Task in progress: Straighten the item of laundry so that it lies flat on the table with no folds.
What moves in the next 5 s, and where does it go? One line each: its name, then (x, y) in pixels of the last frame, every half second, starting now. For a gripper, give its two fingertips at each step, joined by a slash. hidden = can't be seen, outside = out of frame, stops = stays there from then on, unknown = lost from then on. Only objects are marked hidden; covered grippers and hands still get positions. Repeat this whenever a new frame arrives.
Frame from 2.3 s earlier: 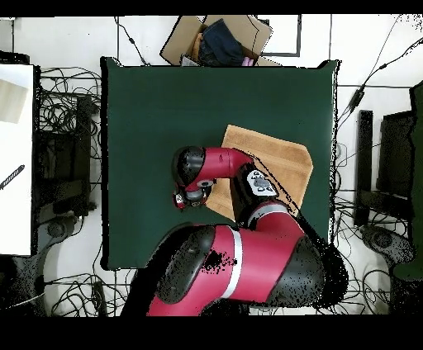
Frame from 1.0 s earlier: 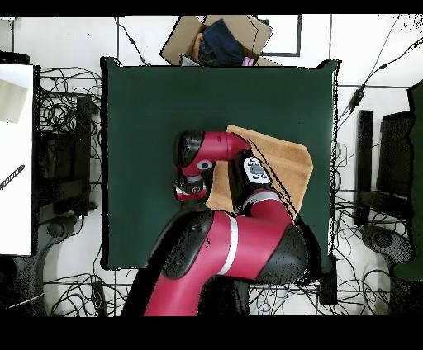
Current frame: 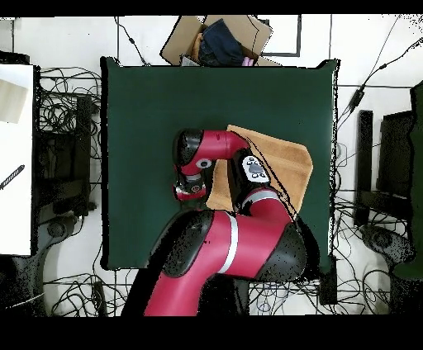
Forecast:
gripper: (185, 210)/(196, 207) (185, 209)/(196, 206) (184, 207)/(195, 205) (184, 205)/(195, 202) (183, 201)/(194, 198) (179, 189)/(189, 185) (176, 164)/(187, 161) (176, 164)/(187, 161) (174, 173)/(185, 170) (174, 183)/(185, 179) (173, 188)/(184, 184)

